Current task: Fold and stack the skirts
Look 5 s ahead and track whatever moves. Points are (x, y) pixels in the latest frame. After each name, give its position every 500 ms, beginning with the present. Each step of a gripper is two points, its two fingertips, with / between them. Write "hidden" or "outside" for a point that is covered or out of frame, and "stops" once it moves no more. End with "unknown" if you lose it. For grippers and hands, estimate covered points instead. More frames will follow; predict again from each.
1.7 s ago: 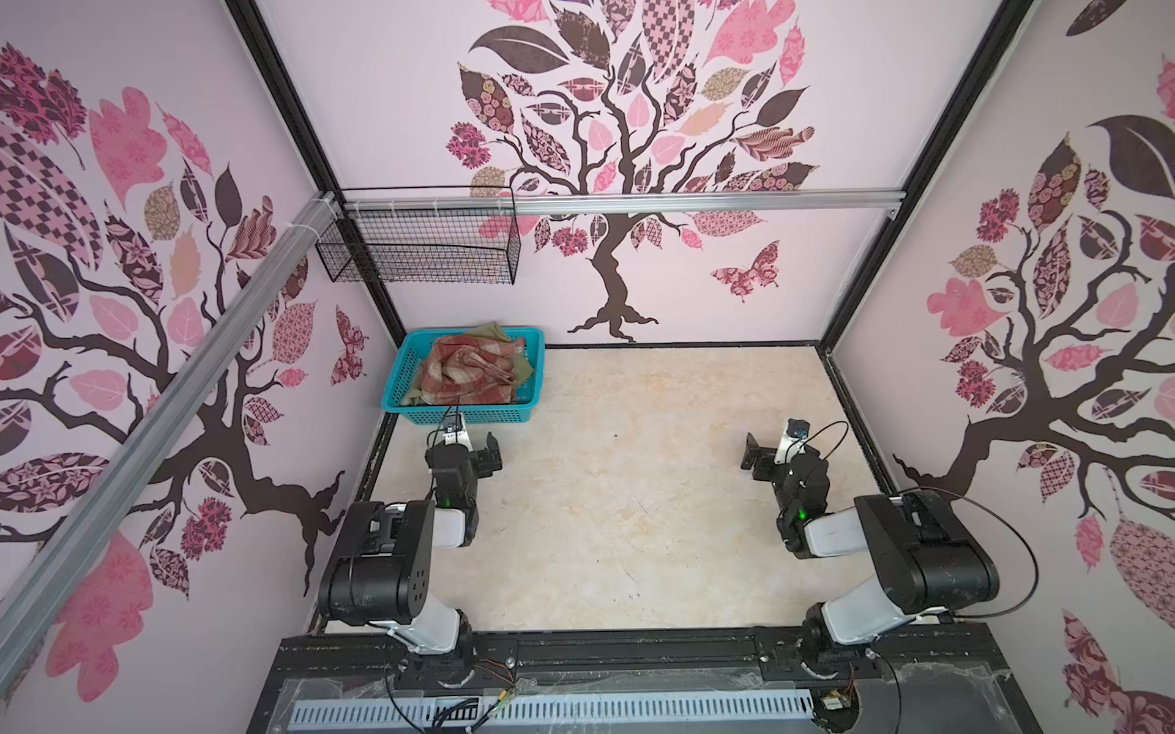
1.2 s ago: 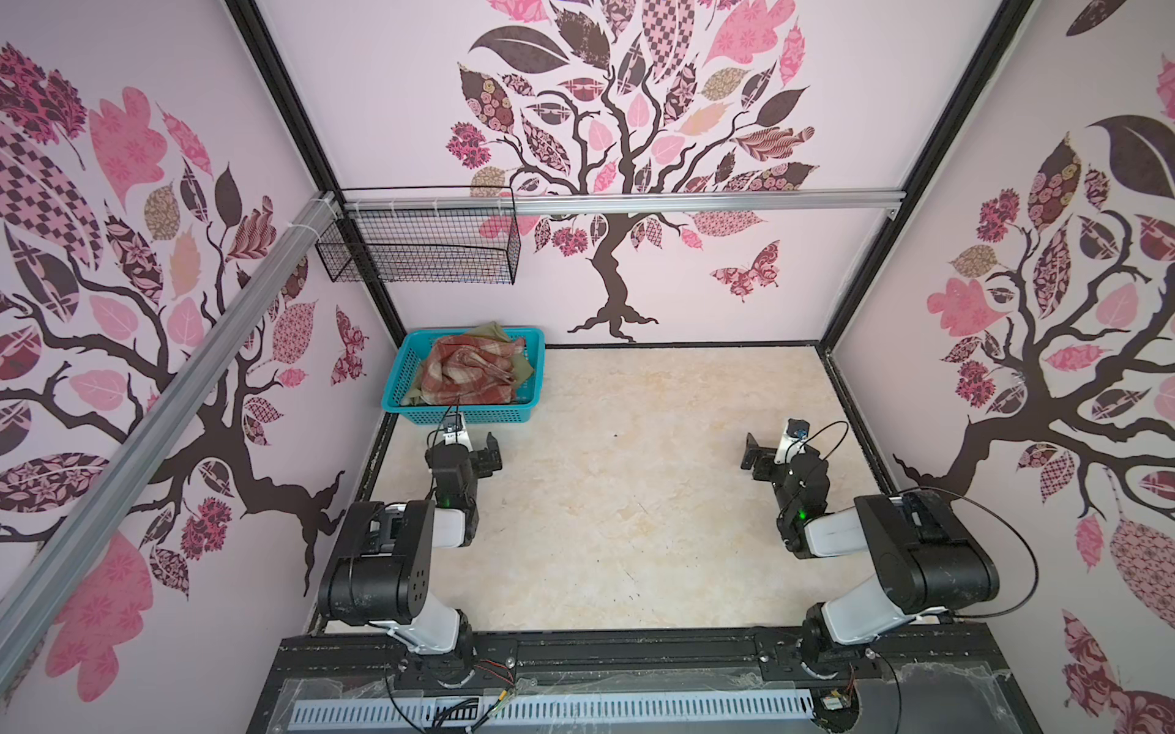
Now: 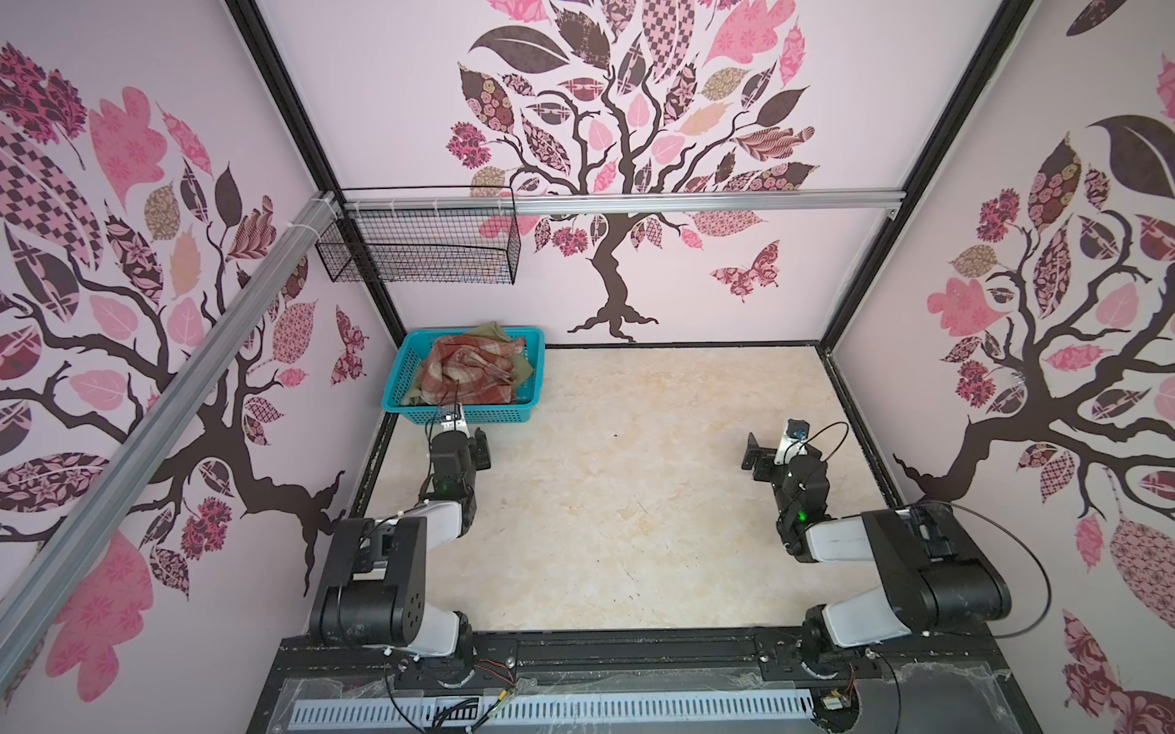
red plaid skirt: (466, 369) (466, 369) (466, 369) (466, 369) (472, 367) (477, 368) (522, 368) (622, 388) (661, 439) (644, 470) (641, 470)
robot's left gripper: (454, 434)/(478, 430) (408, 383)/(432, 369) (435, 371)/(459, 357) (450, 373)/(461, 366) (460, 359)/(461, 359) (457, 320)/(458, 320) (526, 301)/(527, 301) (623, 315)/(624, 316) (622, 382)/(623, 382) (555, 430)/(572, 427) (582, 472)/(600, 473)
robot's right gripper: (750, 435)/(794, 439) (736, 404)/(776, 409) (715, 404)/(751, 408) (712, 405)/(746, 410) (707, 401)/(739, 406) (709, 398)/(740, 403) (719, 385)/(751, 390) (734, 375)/(770, 377) (728, 386)/(763, 390) (718, 436)/(748, 443) (705, 478)/(734, 485)

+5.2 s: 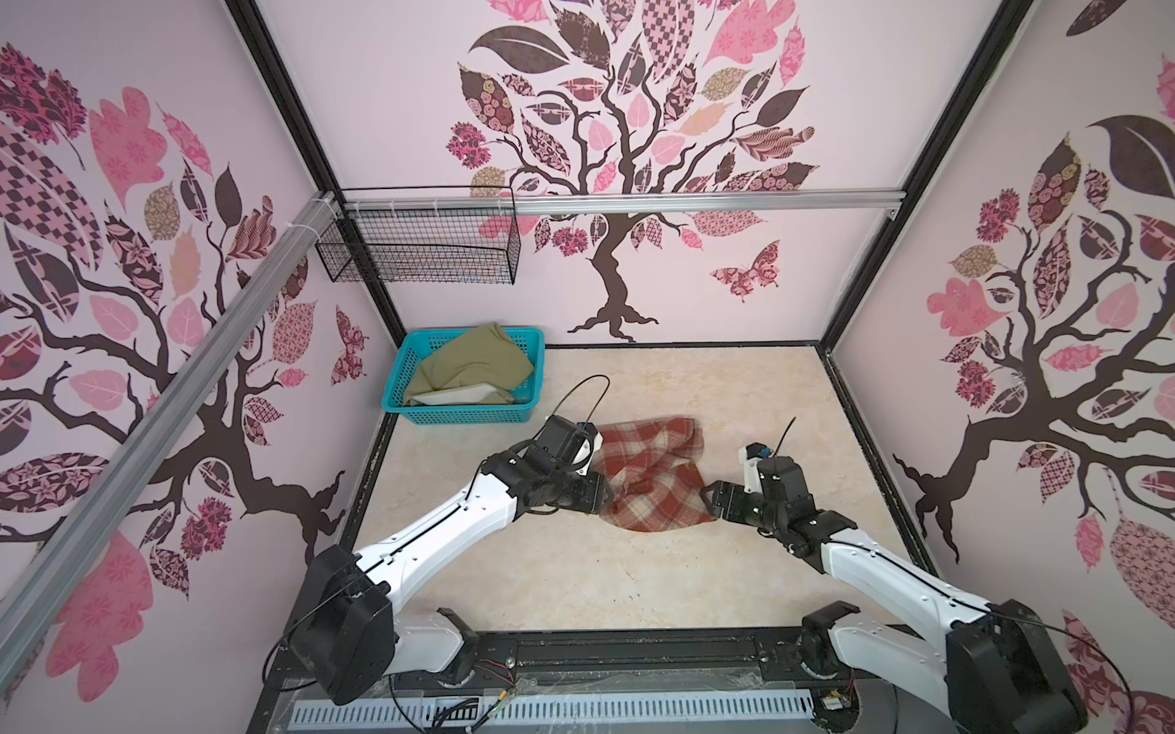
red plaid skirt: (641, 470) (641, 470) (641, 470) (632, 455) (633, 441) (637, 443) (637, 444) (637, 444) (637, 444) (642, 437) (621, 414)
robot's left gripper: (594, 495)/(612, 498) (585, 495)/(606, 499) (594, 486)/(595, 486) (584, 398)/(585, 397) (571, 361)/(571, 361) (557, 352)/(571, 346) (564, 500)/(580, 496) (570, 502)/(585, 497) (577, 493)/(583, 491) (578, 467)/(578, 467) (517, 354)/(517, 354)
robot's right gripper: (700, 492)/(729, 498) (691, 506)/(719, 511) (695, 509)/(705, 511) (702, 498)/(703, 499) (719, 510)/(720, 510) (723, 514)/(724, 515) (714, 501)/(716, 502) (712, 499)/(714, 499) (710, 498)/(715, 499) (714, 489)/(715, 489) (728, 416)/(730, 416)

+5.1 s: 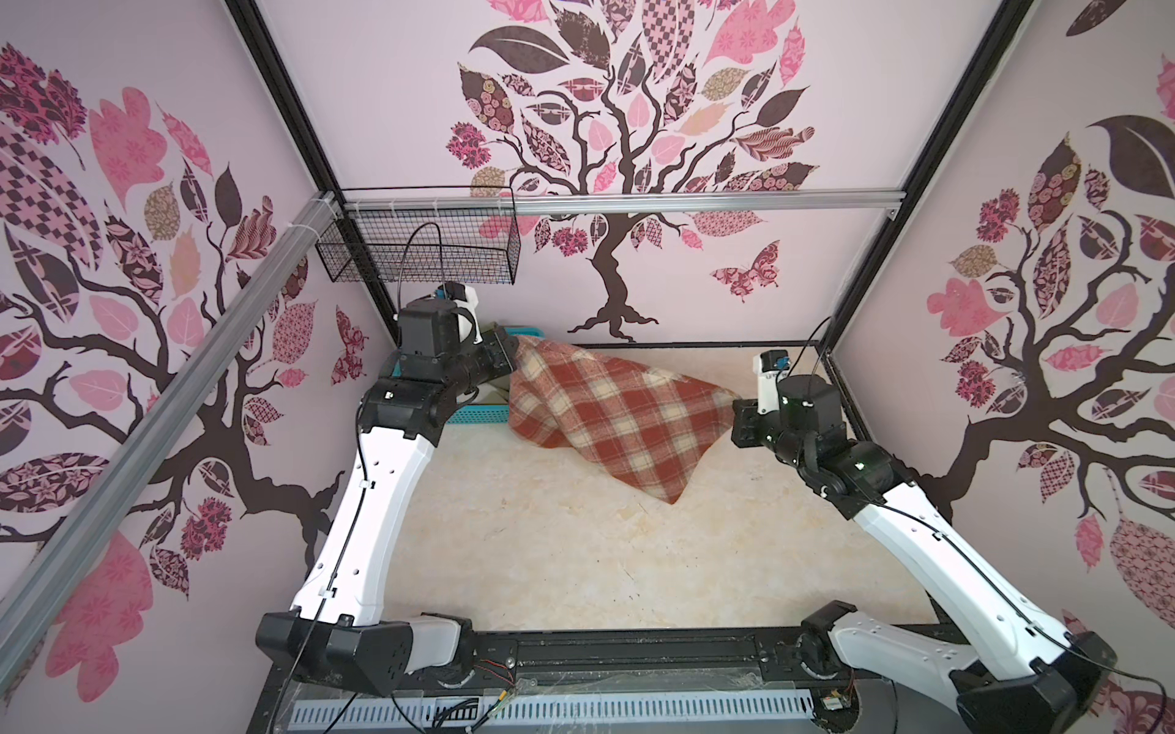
red plaid skirt: (615, 409) (628, 387) (636, 410) (643, 432) (653, 455) (659, 468) (658, 467) (652, 458) (647, 445) (659, 442) (672, 439)
robot's left gripper: (513, 342)/(514, 342) (546, 298)/(547, 298) (560, 294)/(560, 293) (593, 478)/(593, 478) (585, 492)/(597, 492) (583, 478)/(594, 477) (592, 489)/(601, 488) (593, 510)/(602, 509) (625, 521)/(633, 520) (654, 518)/(663, 518) (663, 494)/(671, 493)
robot's right gripper: (735, 404)/(736, 403) (768, 363)/(769, 363) (777, 320)/(779, 321) (742, 462)/(745, 463) (722, 465)/(744, 468) (715, 476)/(732, 480) (712, 508)/(712, 508) (704, 487)/(705, 488) (714, 452)/(714, 452) (726, 461)/(727, 461) (734, 481)/(734, 481)

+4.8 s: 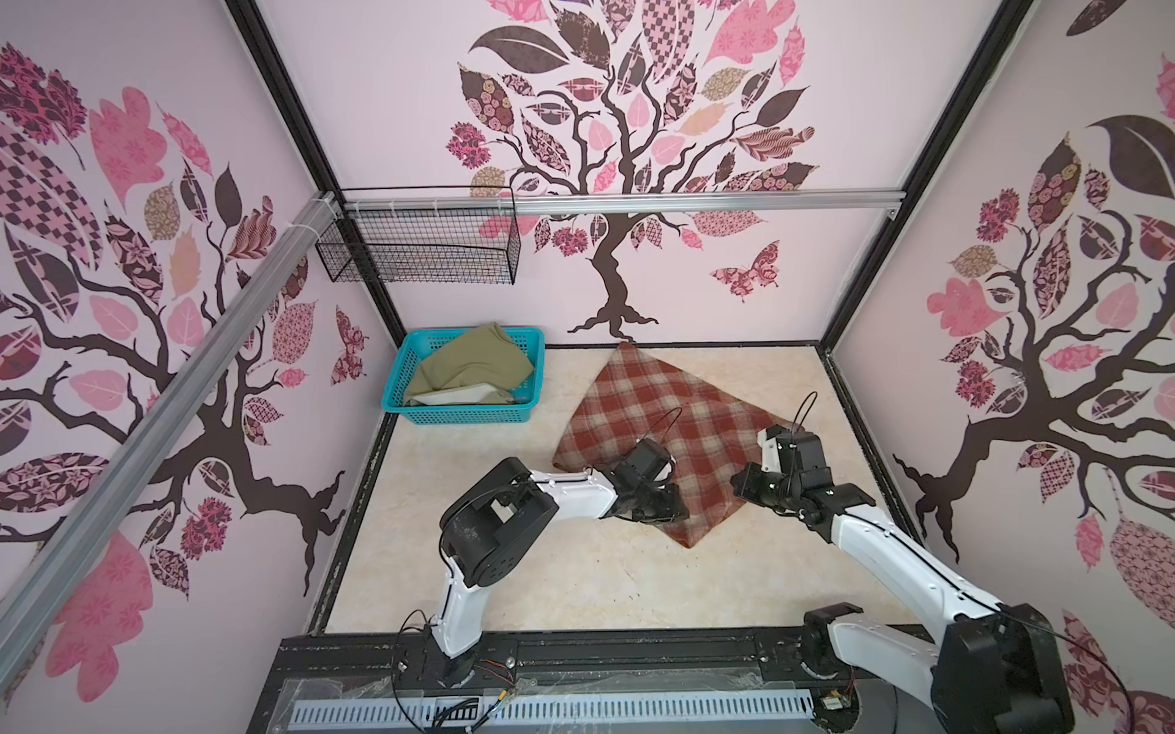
robot's left gripper: (679, 515)/(687, 514) (614, 449)/(622, 447) (592, 464)/(599, 462) (589, 483)/(596, 480) (588, 493)/(596, 489) (558, 494)/(569, 489) (556, 508)/(567, 503) (554, 510)/(566, 505) (552, 513)/(565, 507) (559, 508)/(563, 506) (558, 504)/(559, 504)
robot's right gripper: (732, 480)/(732, 480) (730, 491)/(731, 491) (729, 492)/(730, 492) (722, 475)/(722, 475) (717, 461)/(723, 464) (723, 479)/(736, 484) (714, 502)/(727, 506) (719, 519)/(735, 525) (717, 524)/(736, 532) (715, 528)/(730, 535) (719, 526)/(721, 527)

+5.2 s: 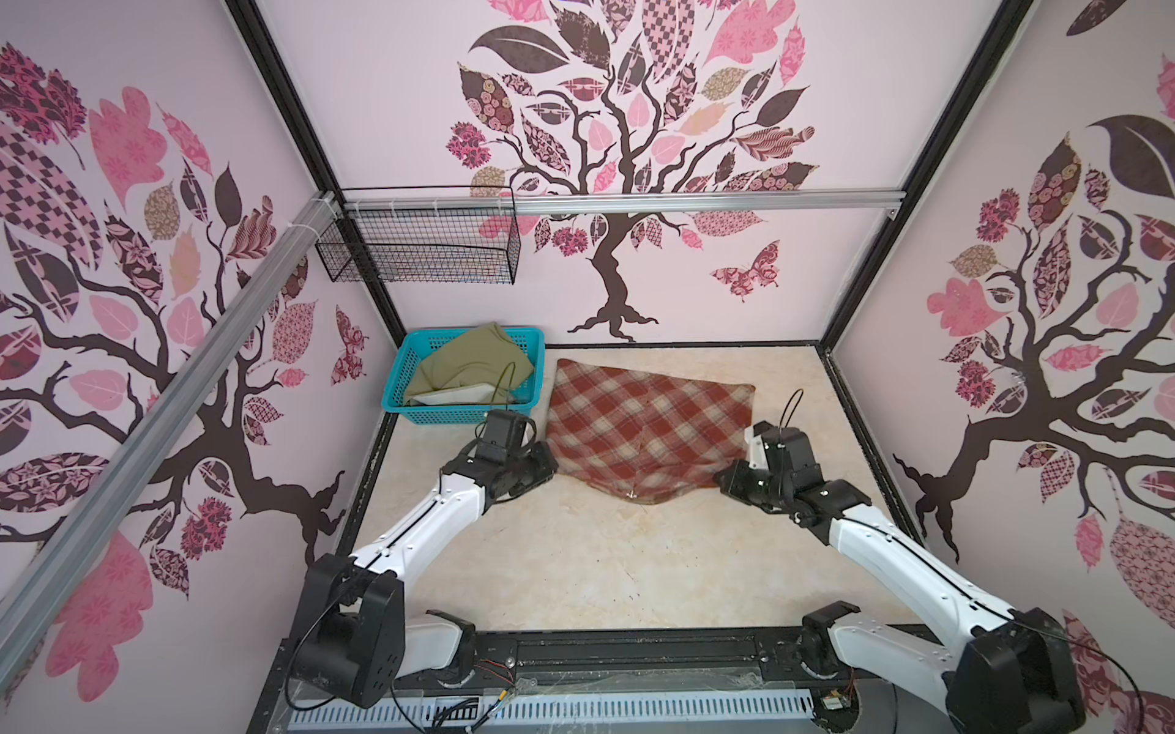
red plaid skirt: (648, 429) (638, 408) (642, 409) (654, 346) (653, 416) (655, 455) (655, 459) (656, 458) (661, 451) stops
robot's left gripper: (553, 467)/(554, 466) (532, 372)/(533, 372) (536, 330)/(537, 330) (556, 282)/(556, 282) (568, 456)/(569, 456) (565, 504)/(571, 500) (566, 491)/(572, 488) (569, 514)/(574, 511) (590, 517)/(596, 514) (622, 527)/(628, 526) (641, 533)/(647, 531)
robot's right gripper: (716, 477)/(717, 478) (735, 389)/(737, 389) (755, 357)/(757, 358) (758, 295)/(760, 296) (731, 470)/(733, 471) (730, 477)/(743, 484) (725, 487)/(726, 487) (732, 502)/(733, 502) (739, 473)/(739, 473) (737, 446)/(737, 447) (735, 457)/(736, 457)

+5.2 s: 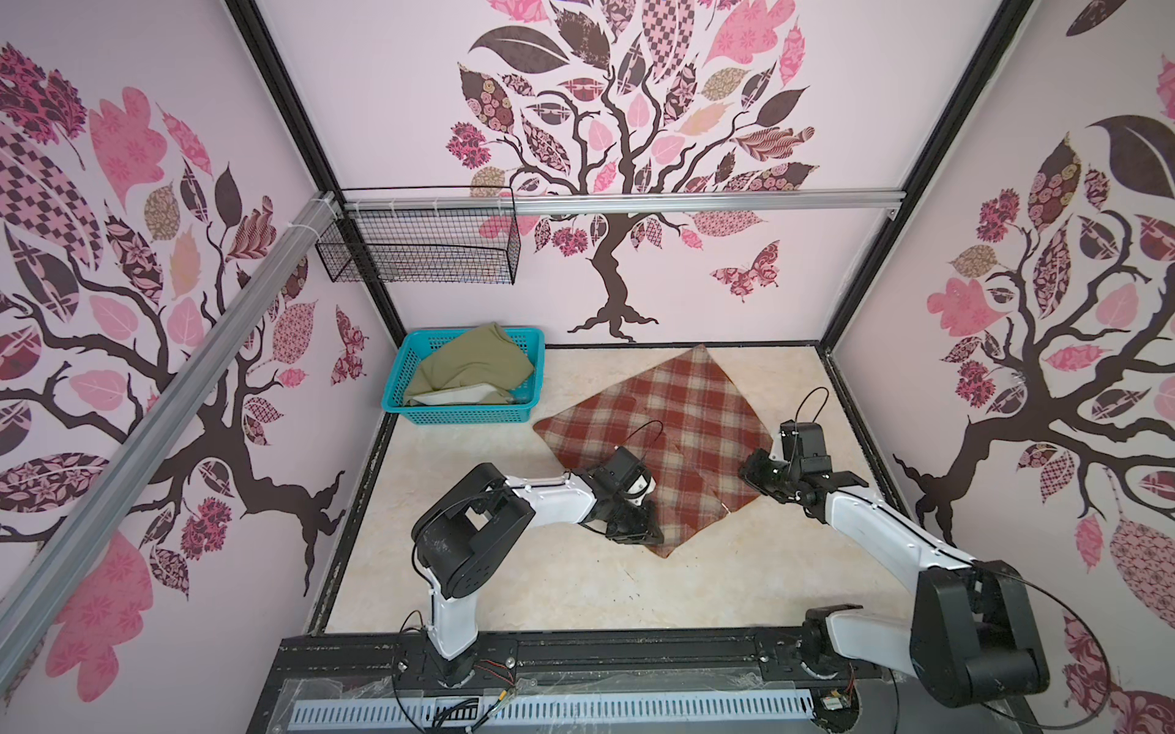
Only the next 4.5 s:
robot's left gripper: (656, 541)/(661, 540) (620, 477)/(625, 476) (605, 487)/(610, 485) (616, 518)/(622, 517) (627, 536)/(632, 534) (602, 504)/(607, 501) (539, 481)/(548, 471) (530, 480)/(539, 470) (529, 466)/(538, 456) (533, 459)/(533, 458)
robot's right gripper: (739, 469)/(740, 470) (729, 509)/(731, 510) (723, 506)/(725, 507) (722, 490)/(725, 491) (721, 480)/(728, 483) (689, 504)/(693, 505) (691, 529)/(694, 529) (701, 539)/(703, 540) stops

